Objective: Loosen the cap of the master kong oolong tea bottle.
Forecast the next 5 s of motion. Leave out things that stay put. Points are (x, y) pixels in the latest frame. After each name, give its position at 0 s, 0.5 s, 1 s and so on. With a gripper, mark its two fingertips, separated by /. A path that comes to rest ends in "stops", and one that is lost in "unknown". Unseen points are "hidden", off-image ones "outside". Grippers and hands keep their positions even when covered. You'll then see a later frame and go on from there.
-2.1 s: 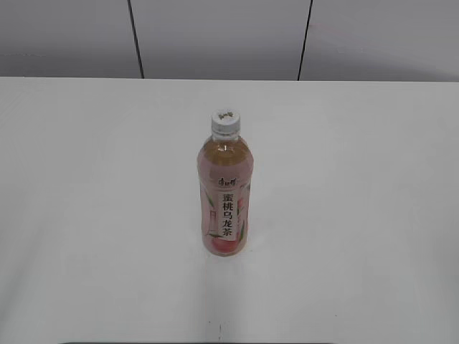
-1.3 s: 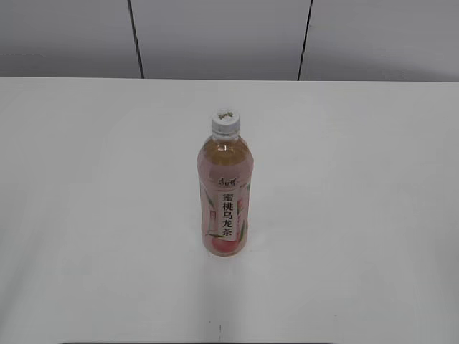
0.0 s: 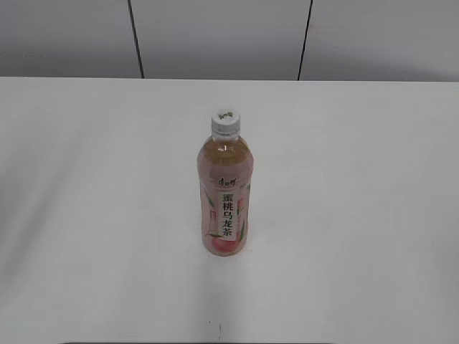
robot's left gripper: outside outside (41, 102)/(79, 105) (29, 132)/(68, 139) (88, 180)/(117, 206) (126, 165)/(153, 202) (140, 138)/(166, 171) (156, 135)/(179, 168) (178, 157)/(197, 189) (206, 151)/(225, 186) (218, 150)/(236, 180)

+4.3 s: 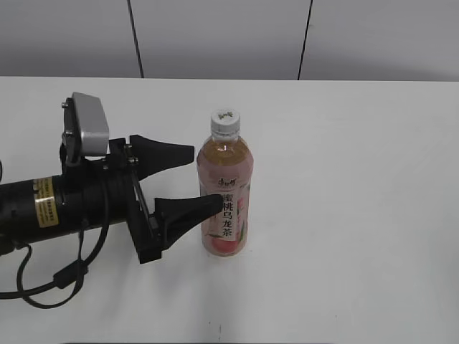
robot's left gripper: (197, 159)/(215, 194) (214, 152)/(233, 184) (228, 148)/(248, 180) (231, 146)/(252, 175) (232, 153)/(252, 179) stops
robot's right gripper: outside outside outside outside outside outside outside outside outside outside (457, 12)/outside

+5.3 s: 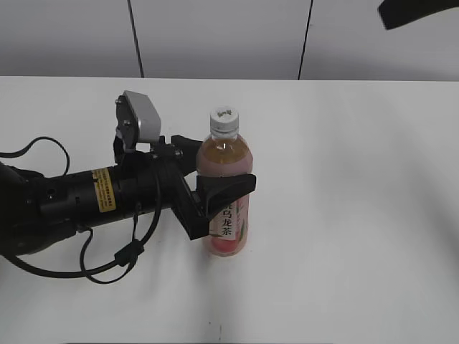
robot's right gripper: (392, 23)/(421, 10) (306, 45)/(339, 35) (237, 81)/(271, 71) (201, 117)/(236, 106) (204, 119)/(236, 110) (202, 120)/(233, 111) (205, 120)/(236, 112) (209, 129)/(240, 121) stops

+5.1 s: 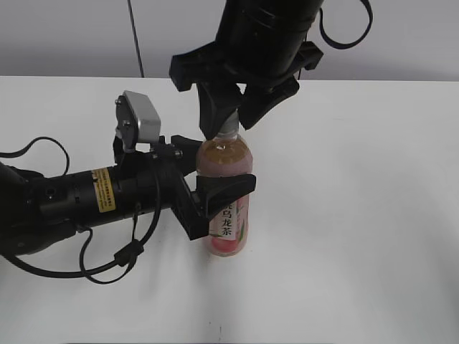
robot's right gripper: (208, 132)/(239, 124) (218, 121)/(235, 116) (203, 124)/(236, 115) (209, 129)/(234, 121) (214, 128)/(233, 120) (223, 133)/(230, 116) (233, 133)/(222, 113) (237, 129)/(214, 115) (235, 127)/(210, 116) (228, 137)/(194, 115) (213, 148)/(178, 106)

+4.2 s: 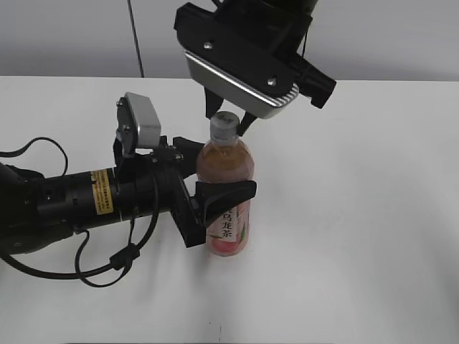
robot's right gripper: (235, 128)/(210, 115) (225, 141)/(184, 109) (191, 133)/(181, 88) (209, 107)/(243, 82) (193, 105)/(239, 93) (206, 130)/(249, 119) (208, 130)/(243, 121) (217, 131)/(239, 125) (210, 139)/(239, 130) (216, 136)/(238, 129) (222, 137)/(238, 125)

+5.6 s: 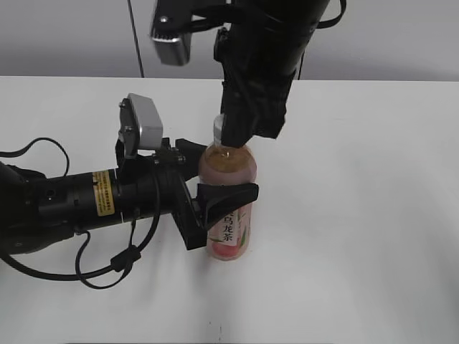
white bottle cap: (228, 126) (229, 127) (229, 127) (229, 126) (230, 126) (227, 113) (248, 93) (304, 67) (349, 92) (402, 200) (412, 219)
robot's right gripper: (233, 140)/(230, 120) (241, 136)/(220, 120) (241, 130)/(215, 124) (239, 127)/(214, 127) (240, 123)/(214, 123) (236, 110)/(210, 109) (252, 98)/(227, 92) (337, 75)/(326, 58) (343, 100)/(353, 88) (399, 223)/(412, 211) (406, 231)/(422, 223)

